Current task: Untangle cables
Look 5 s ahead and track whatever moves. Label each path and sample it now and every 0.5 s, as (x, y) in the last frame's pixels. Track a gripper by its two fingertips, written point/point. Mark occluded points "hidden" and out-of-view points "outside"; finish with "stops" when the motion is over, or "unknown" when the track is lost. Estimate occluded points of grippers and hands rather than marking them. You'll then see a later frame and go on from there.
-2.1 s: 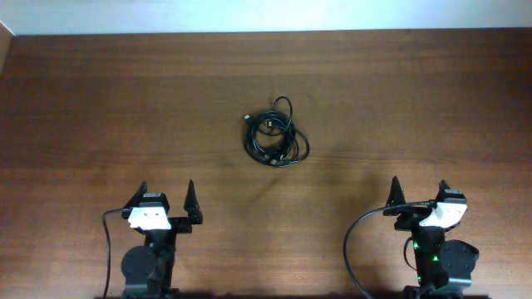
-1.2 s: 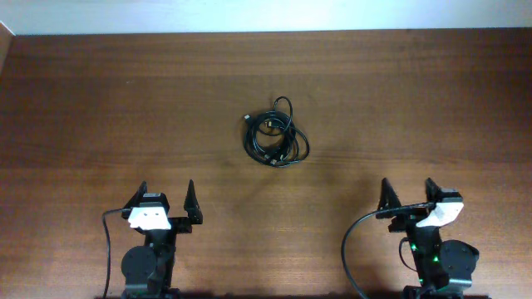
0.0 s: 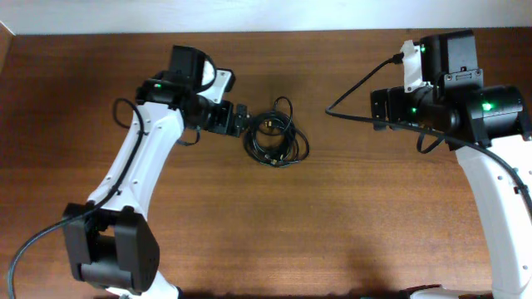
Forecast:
thin black cable: (278, 135) (278, 135) (278, 135) (286, 140) (281, 140) (256, 105) (242, 88) (218, 74) (218, 71) (214, 73) (203, 59)
long black cable: (275, 140) (275, 140) (275, 140) (283, 144) (278, 140) (260, 100) (246, 84) (223, 70) (224, 66) (224, 68) (214, 53)
black cable with silver plug: (271, 138) (271, 138) (271, 138) (277, 141) (270, 141) (247, 103) (231, 86) (206, 70) (206, 68) (202, 70) (190, 55)
robot's left gripper: (211, 117)/(246, 124) (208, 128)/(243, 134) (214, 130)/(249, 137) (244, 135)/(276, 145) (252, 122)/(252, 122) (228, 80)/(228, 80) (201, 46)/(201, 46) (179, 37)/(179, 37) (179, 31)/(179, 31) (173, 37)/(173, 37) (149, 9)/(149, 9)
robot's right gripper: (374, 106)/(423, 97) (375, 110)/(424, 101) (375, 111)/(424, 102) (375, 111)/(424, 103) (375, 112)/(424, 103) (278, 131)/(308, 97) (260, 84)/(299, 65) (231, 98)/(268, 77) (243, 115)/(273, 85) (260, 41)/(287, 72) (253, 24)/(276, 58)

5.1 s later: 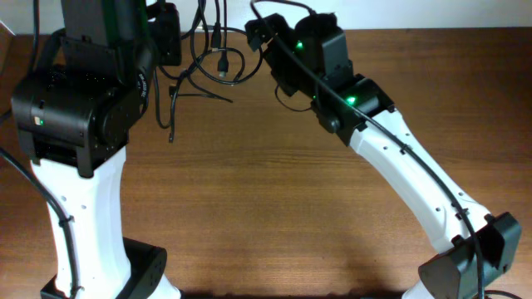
thin black cable: (201, 56) (236, 74) (315, 108) (362, 129) (362, 129) (362, 129) (365, 113) (374, 96) (396, 143) (396, 160) (372, 144)
long black cable: (212, 50) (233, 75) (282, 124) (312, 154) (312, 154) (312, 154) (306, 127) (295, 104) (290, 119) (284, 128) (279, 129)
black cable with silver plug: (187, 51) (209, 76) (259, 126) (289, 156) (289, 156) (289, 156) (265, 115) (223, 65) (201, 67) (188, 68) (185, 68)
robot's left gripper: (147, 10)/(147, 10) (139, 16)/(139, 16) (55, 27)/(62, 26) (196, 48)/(222, 52) (269, 100)/(300, 118) (287, 89)/(313, 110) (295, 114)/(295, 114) (167, 20)/(167, 20) (110, 20)/(110, 20) (116, 21)/(116, 21) (122, 21)/(122, 21)
robot's right gripper: (249, 27)/(272, 60) (269, 52)/(269, 52) (511, 51)/(511, 51) (462, 37)/(462, 37) (460, 40)/(460, 40) (458, 45)/(458, 45) (457, 48)/(457, 48) (475, 53)/(475, 53) outside outside (460, 106)/(460, 106)

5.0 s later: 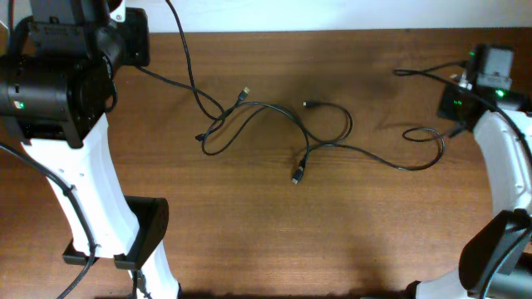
thin black cable: (372, 144) (384, 149) (393, 153) (398, 153) (401, 151) (404, 146) (402, 125) (397, 83) hidden hidden hidden
long black cable: (279, 129) (276, 128) (274, 128) (275, 128) (276, 129) (276, 129) (275, 128) (273, 126) (271, 126) stops
robot's left gripper: (122, 21)/(122, 21) (125, 21)/(125, 21) (128, 20)/(128, 20) (128, 20)/(128, 20) (128, 20)/(128, 20) (131, 20)/(131, 20) (132, 21)/(132, 21) (134, 21)/(134, 21) (134, 21)/(134, 21) (138, 24)/(138, 24) (138, 24)/(138, 24)
robot's right gripper: (460, 106)/(460, 106) (476, 117)/(514, 139) (378, 145)/(417, 130) (330, 182)/(346, 167) (334, 164)/(352, 148) (342, 156)/(364, 138) (340, 168)/(340, 168) (428, 70)/(428, 69) outside outside (520, 75)/(521, 75)

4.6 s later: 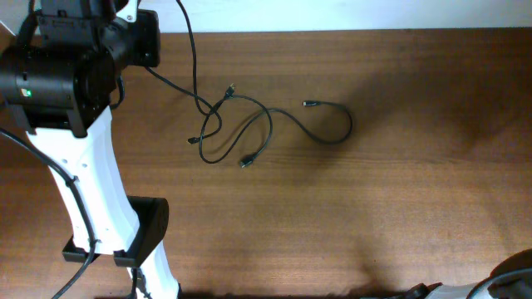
thin black cable: hidden (494, 112) (487, 104) (478, 94) (482, 100) (482, 100) (482, 100) (482, 100) (469, 80) (472, 77) (477, 79)
robot's right gripper: outside (506, 59)/(506, 59) outside (453, 63)/(478, 72) (495, 77)/outside (518, 137)/(530, 173) (492, 132)/(509, 159) (489, 148)/(491, 182) (499, 118)/(499, 118) (463, 83)/(463, 83) (445, 72)/(480, 85)

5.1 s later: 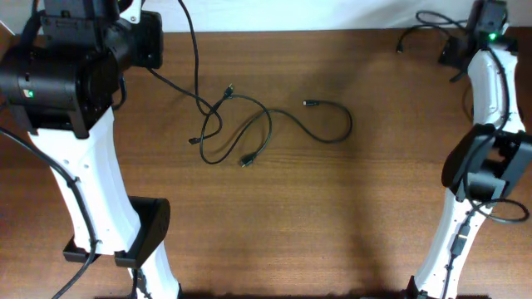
long black cable: (268, 126) (265, 125) (261, 116) (257, 114) (254, 115) (248, 110) (238, 107) (234, 107) (276, 105) (378, 93) (387, 98)
black cable with silver plug: (190, 68) (180, 64) (174, 54) (168, 50) (164, 52) (165, 43) (156, 36) (151, 35) (147, 45) (139, 56) (147, 61)
robot's left gripper: (142, 25)/(142, 25) (129, 24)/(129, 24) (115, 3)/(115, 3) outside outside outside outside outside outside outside outside
robot's right gripper: (453, 57)/(490, 71) (333, 70)/(365, 62) (266, 104)/(293, 84) (242, 97)/(263, 76) (240, 125)/(240, 125) (217, 152)/(222, 123) (192, 156)/(195, 120) (173, 137)/(181, 100) (176, 132)/(176, 131) outside (367, 41)/(367, 41)

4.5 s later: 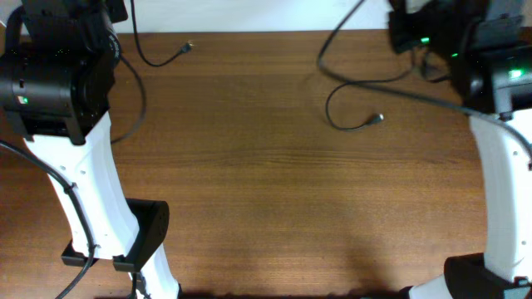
long black cable: (378, 93) (387, 98) (396, 104) (405, 109) stops
black cable with silver plug: (139, 56) (147, 61) (155, 66) (164, 71) (219, 81) (261, 93) (255, 108) (249, 123) (248, 129) (249, 129) (328, 139)
robot's left gripper: outside outside outside outside outside (262, 56)/(262, 56) (259, 35)/(305, 49) outside (113, 8)/(187, 8) stops
robot's right gripper: outside (367, 41)/(367, 41) (315, 108)/(315, 108) (363, 110)/(371, 109) (369, 62)/(411, 48) (438, 42)/(500, 31) (417, 43)/(474, 29) (264, 119)/(291, 98) (252, 138)/(276, 114) (270, 139)/(270, 139) (301, 73)/(301, 72)

